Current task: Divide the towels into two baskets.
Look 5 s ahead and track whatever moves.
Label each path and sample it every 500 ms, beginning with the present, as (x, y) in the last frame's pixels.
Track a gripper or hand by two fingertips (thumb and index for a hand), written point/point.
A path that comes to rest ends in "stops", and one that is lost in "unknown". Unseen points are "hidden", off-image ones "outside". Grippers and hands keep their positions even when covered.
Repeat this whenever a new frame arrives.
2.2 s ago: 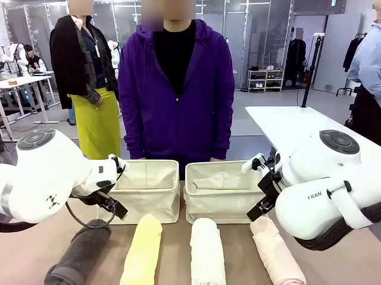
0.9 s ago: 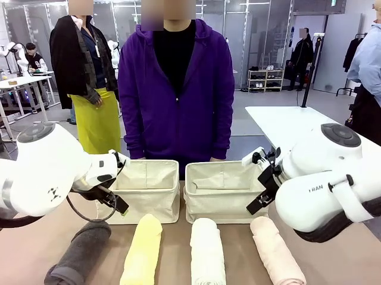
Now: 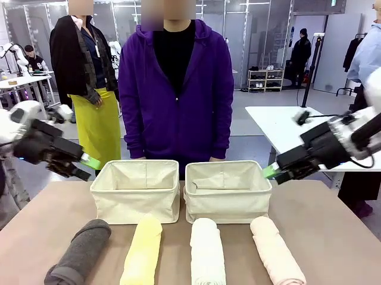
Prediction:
left gripper: (99, 165)/(89, 178) (52, 150)/(52, 172) outside outside outside outside outside outside outside outside outside
right gripper: (263, 173)/(277, 182) (313, 155)/(318, 173) outside outside outside outside outside outside outside (348, 173)/(363, 185) (320, 194)/(340, 200)
hand on the left: (145, 170)/(141, 178) (145, 170)/(141, 177) (145, 170)/(141, 177) (145, 170)/(141, 177) (145, 170)/(141, 177) (150, 169)/(146, 177) (157, 168)/(153, 175) (160, 168)/(155, 175) (157, 168)/(153, 175) (149, 167)/(145, 174) (149, 167)/(145, 174)
hand on the right: (211, 170)/(215, 177) (210, 170)/(214, 177) (210, 170)/(214, 177) (210, 170)/(214, 177) (208, 167)/(213, 175) (218, 149)/(222, 157) (224, 147)/(230, 159) (223, 150)/(230, 165) (221, 149)/(228, 164) (217, 150)/(224, 164) (215, 149)/(223, 164)

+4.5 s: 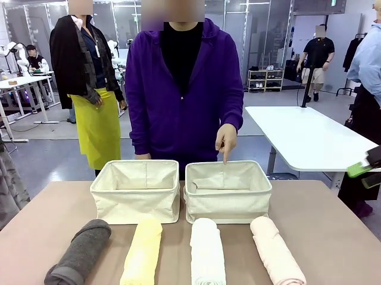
rolled pale pink towel: (277, 252) (277, 252) (277, 252) (277, 252) (277, 252) (277, 252) (277, 252) (280, 250) (288, 245) (296, 239) (296, 239)
right gripper: (348, 173)/(363, 185) (320, 194)/(340, 200) (292, 214)/(316, 215) (268, 233)/(296, 229) (260, 243)/(290, 238) (257, 252)/(286, 246) (261, 256)/(285, 251) (265, 251)/(286, 244) (274, 249)/(290, 239) (283, 249)/(293, 234) (283, 249)/(293, 234)

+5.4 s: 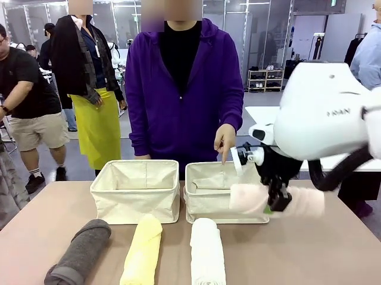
rolled pale pink towel: (277, 200) (246, 172) (230, 169) (223, 176) (221, 186) (219, 192) stops
right gripper: (268, 213)/(277, 199) (240, 183)/(246, 172) (225, 179)/(231, 169) (221, 182)/(226, 173) (220, 187)/(226, 178) (220, 189)/(226, 180) (220, 189)/(226, 179) (220, 189)/(226, 179) (223, 186)/(227, 175) (245, 180)/(245, 168) (296, 183)/(297, 174)
hand on the right: (215, 150)/(223, 164) (215, 149)/(223, 163) (215, 149)/(222, 164) (215, 154)/(221, 166) (214, 160)/(220, 170) (214, 166)/(219, 173) (214, 169)/(218, 176) stops

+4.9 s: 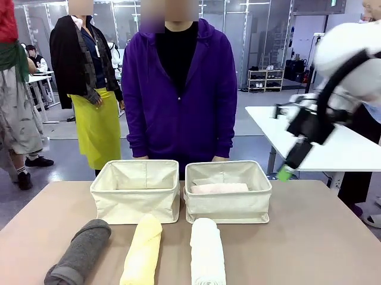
left gripper: outside outside outside outside outside outside outside outside outside (19, 190)/(0, 205) (33, 201)/(12, 213)
right gripper: (282, 179)/(280, 168) (352, 196)/(363, 197) outside outside outside outside outside outside outside outside outside
hand on the left: (148, 169)/(143, 176) (148, 169)/(144, 176) (150, 168)/(146, 175) (156, 167)/(151, 173) (157, 162)/(152, 170) (149, 158)/(144, 170) (145, 156)/(140, 170) (141, 155)/(137, 169) stops
hand on the right: (213, 169)/(218, 176) (213, 169)/(218, 176) (215, 169)/(220, 176) (219, 169)/(223, 176) (223, 169)/(228, 176) (230, 169)/(234, 176) (227, 169)/(232, 177) (219, 170)/(224, 177) (213, 170)/(218, 177) stops

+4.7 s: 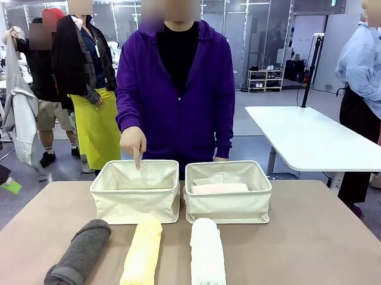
left gripper: (19, 190)/(0, 205) (42, 209)/(20, 217) (65, 228)/(41, 229) (75, 236)/(49, 234) (75, 236)/(49, 235) (75, 237)/(49, 235) (74, 237)/(49, 234) (75, 239)/(50, 236) (79, 242)/(54, 240) (88, 246)/(61, 244) (92, 250)/(64, 249)

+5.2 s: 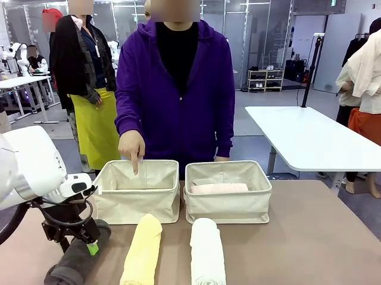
rolled dark gray towel: (79, 255) (77, 255) (79, 255) (80, 251) (80, 240) (79, 229) (82, 218) (111, 179) (134, 162) (137, 166) (137, 166)
left gripper: (95, 254)/(67, 252) (95, 260)/(70, 256) (93, 263)/(71, 258) (91, 260)/(73, 254) (89, 250)/(74, 240) (87, 239)/(76, 227) (89, 229)/(79, 216) (109, 193)/(109, 180) (124, 177)/(130, 165) (127, 180)/(132, 169) (127, 179)/(132, 168)
hand on the left: (140, 159)/(136, 175) (140, 159)/(135, 173) (139, 159)/(135, 173) (139, 159)/(135, 173) (140, 159)/(135, 173) (140, 159)/(135, 173) (140, 159)/(136, 173) (141, 157)/(136, 173) (142, 150)/(138, 165) (141, 150)/(137, 164) (139, 159)/(135, 170)

